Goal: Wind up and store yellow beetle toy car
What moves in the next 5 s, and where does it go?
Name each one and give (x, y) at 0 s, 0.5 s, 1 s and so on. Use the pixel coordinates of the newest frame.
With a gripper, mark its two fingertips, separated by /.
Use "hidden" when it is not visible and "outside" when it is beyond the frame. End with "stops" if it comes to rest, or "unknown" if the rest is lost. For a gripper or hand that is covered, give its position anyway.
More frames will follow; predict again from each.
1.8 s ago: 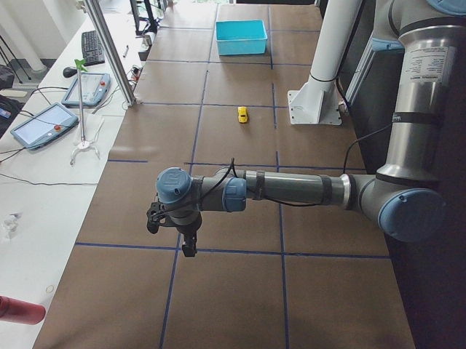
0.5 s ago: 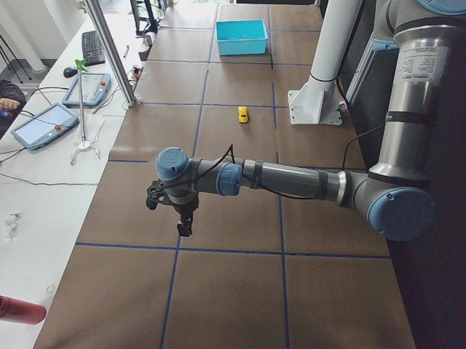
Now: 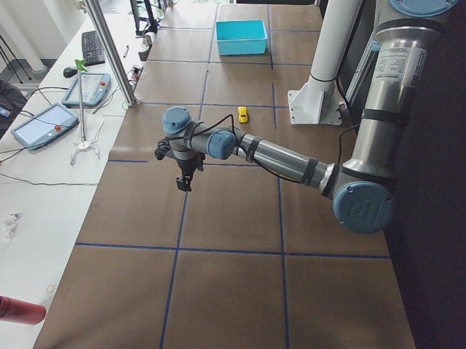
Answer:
robot's left gripper: (189, 191)/(200, 172) (199, 150)/(214, 137) (214, 125)/(230, 116) (229, 101)/(244, 94) (238, 87)/(254, 80) (232, 90)/(249, 89) (230, 99)/(246, 99) (233, 105)/(249, 105) (236, 109)/(251, 109) (238, 111)/(247, 111) (233, 104)/(242, 105)

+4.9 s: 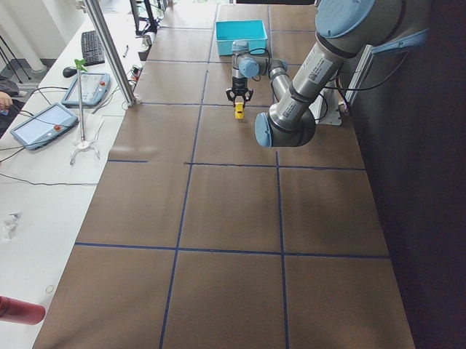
yellow beetle toy car: (239, 111) (235, 107) (231, 103) (228, 101) (228, 103) (228, 103) (228, 103) (229, 105) (229, 110) (230, 115) (231, 118)
robot's left gripper: (235, 107)/(244, 107) (226, 101)/(235, 101) (225, 99)/(233, 99) (225, 97)/(234, 97) (225, 98)/(233, 98) (225, 98)/(233, 98) (225, 98)/(233, 99) (225, 101)/(234, 102) (225, 105)/(234, 106) (226, 110)/(235, 111) (228, 117)/(237, 117)

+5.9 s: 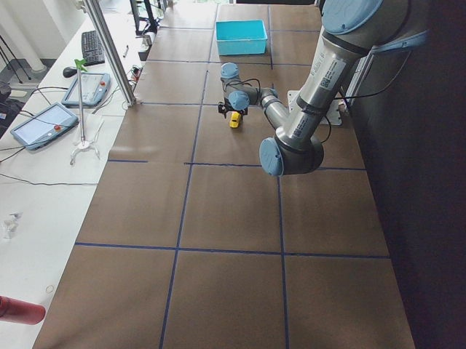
yellow beetle toy car: (234, 120) (243, 89) (253, 59) stops
robot's left gripper: (227, 118)/(241, 119) (225, 118)/(242, 119) (225, 118)/(241, 119) (223, 117)/(239, 118) (211, 121)/(228, 121) (187, 132)/(206, 129) (172, 160)/(192, 154) (186, 212)/(200, 194) (195, 233)/(198, 210) (207, 256)/(206, 230) (213, 259)/(213, 233)
robot's right gripper: (244, 1)/outside (244, 1)/outside (244, 1)/outside (244, 1)/outside outside outside (242, 7)/(238, 1) (250, 24)/(240, 19) (257, 36)/(243, 33) (262, 47)/(248, 46) (261, 53)/(247, 54)

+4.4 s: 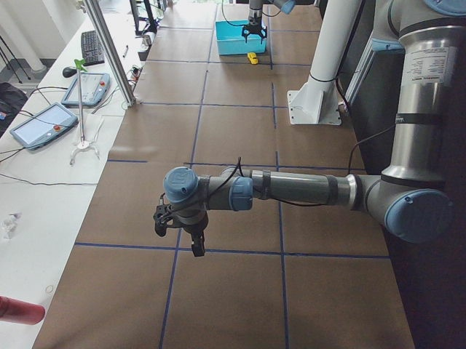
yellow beetle toy car: (253, 58) (253, 58) (253, 58) (253, 58) (253, 58) (253, 58) (253, 58) (253, 53) (250, 34) (247, 27) (245, 29)
robot's left gripper: (203, 252)/(202, 226) (213, 260)/(213, 233) stops
robot's right gripper: (262, 44)/(248, 44) (261, 51)/(247, 52) (261, 54)/(247, 55) (259, 54)/(246, 56) (260, 55)/(247, 57) (260, 56)/(248, 58) (257, 58)/(251, 59) (257, 54)/(250, 54) (252, 33)/(246, 33) (251, 27)/(244, 27) (249, 30)/(242, 30)

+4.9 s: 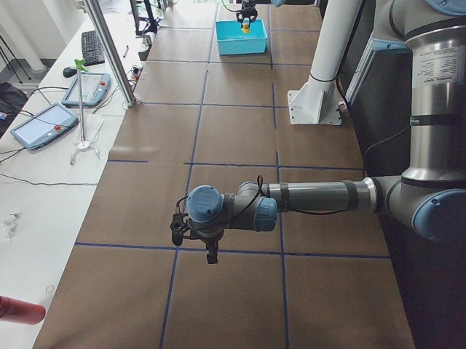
yellow beetle toy car: (245, 28) (243, 34) (241, 37) (241, 39) (240, 39) hidden hidden hidden hidden hidden hidden
robot's right gripper: (249, 29)/(243, 29) (246, 35)/(240, 35) (245, 39)/(239, 39) (244, 41)/(238, 42) (243, 42)/(237, 42) (244, 41)/(237, 42) (250, 34)/(237, 35) (251, 16)/(238, 15) outside outside outside

